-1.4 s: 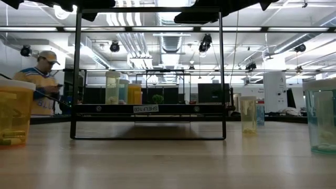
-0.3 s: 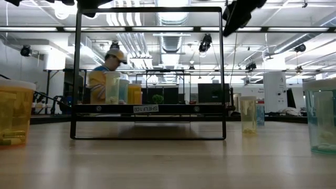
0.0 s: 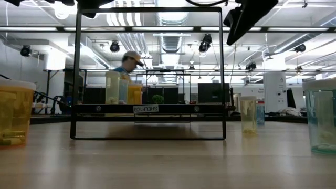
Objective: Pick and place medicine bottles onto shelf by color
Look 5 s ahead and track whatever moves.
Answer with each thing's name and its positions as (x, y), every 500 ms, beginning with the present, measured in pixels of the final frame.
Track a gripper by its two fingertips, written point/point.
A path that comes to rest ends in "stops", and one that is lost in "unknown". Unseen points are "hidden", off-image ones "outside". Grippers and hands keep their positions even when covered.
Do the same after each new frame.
pale yellow pill bottle: (248, 115) (248, 115) (248, 115) (248, 115) (246, 108) (233, 72) (220, 50) (202, 47) (181, 55) (161, 63) (153, 67)
robot's right gripper: (236, 37)/(229, 44) (245, 61)/(237, 66) (253, 83)/(242, 87) (250, 108)/(238, 107) (248, 104)/(243, 104) (231, 63)/(227, 64) (215, 39)/(212, 42) (199, 30)/(198, 33) (169, 34)/(168, 39) (149, 57)/(149, 62) (150, 61)/(150, 65)

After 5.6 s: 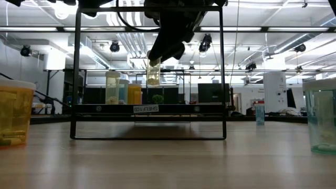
pale yellow pill bottle: (154, 68) (155, 70) (152, 66) (168, 62) (162, 76) (155, 80) (151, 85) (150, 88) stops
robot's right gripper: (151, 62)/(151, 66) (151, 63)/(152, 68) (149, 60)/(148, 64) (168, 57)/(165, 60) (158, 65)/(156, 68) (151, 68)/(148, 71) (150, 81)/(147, 83) (149, 76)/(144, 80) (164, 57)/(159, 62) (162, 86)/(162, 86) (155, 81)/(154, 82)

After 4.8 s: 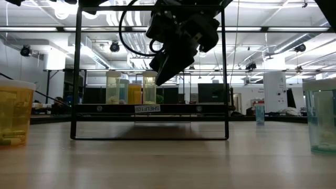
pale yellow pill bottle: (150, 88) (146, 88) (144, 88) (143, 88) (143, 88) (143, 88) (143, 88) (146, 82) (151, 68) (156, 54) (151, 71)
robot's right gripper: (157, 83)/(157, 83) (156, 83)/(156, 83) (149, 81)/(148, 81) (156, 82)/(156, 82) (152, 53)/(151, 55) (155, 62)/(149, 68) (150, 63)/(142, 70) (144, 75)/(137, 80) (143, 69)/(139, 72) (155, 44)/(155, 47) (148, 62)/(150, 65)

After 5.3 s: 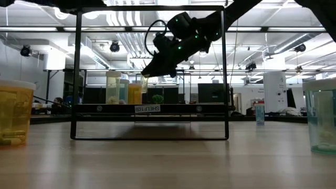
pale yellow pill bottle: (144, 83) (141, 92) (142, 97) (143, 98) (143, 98) (143, 98) (141, 98) stops
robot's left gripper: (107, 5)/(104, 3) (103, 5)/(100, 3) (103, 6)/(100, 4) (103, 6)/(100, 4) (103, 6)/(100, 4) (103, 6)/(100, 4) (103, 6)/(100, 4) (103, 6)/(100, 4) outside (122, 5)/outside (135, 9)/outside
robot's right gripper: (143, 74)/(145, 76) (140, 83)/(142, 84) (141, 89)/(143, 90) (142, 91)/(144, 92) (143, 79)/(146, 82) (152, 99)/(152, 99) (147, 103)/(147, 103) (144, 99)/(144, 99) (145, 87)/(145, 87) (150, 50)/(150, 50) (169, 20)/(169, 20)

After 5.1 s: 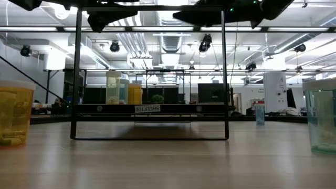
robot's left gripper: (138, 10)/outside (148, 30)/(150, 25) (142, 67)/(142, 67) (144, 82)/(144, 82) (139, 87)/(139, 87) (139, 85)/(139, 85) (137, 87)/(137, 87) (137, 86)/(137, 86) (135, 87)/(135, 87) (136, 82)/(136, 82) (140, 20)/(140, 20)
robot's right gripper: (173, 15)/(173, 15) (182, 8)/(182, 8) (182, 12)/(182, 12) (183, 18)/(183, 18) (183, 19)/(183, 19) (183, 19)/(183, 19) (183, 19)/(183, 19) (183, 20)/(183, 20) (183, 20)/(183, 20) (183, 20)/(183, 20) (182, 10)/(182, 10)

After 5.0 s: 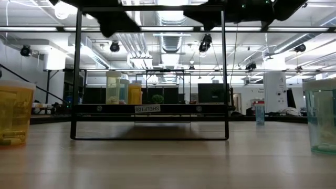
light blue pill bottle: hidden hidden hidden hidden hidden hidden hidden hidden (123, 14) (146, 55) (147, 83)
robot's left gripper: (141, 27)/(141, 27) outside (3, 43)/(3, 43) outside (8, 90)/(13, 85) (1, 102)/(4, 100) outside outside (121, 3)/outside (147, 50)/(147, 48) (147, 75)/(148, 73)
robot's right gripper: (183, 12)/(183, 12) outside outside outside outside outside outside outside outside outside outside

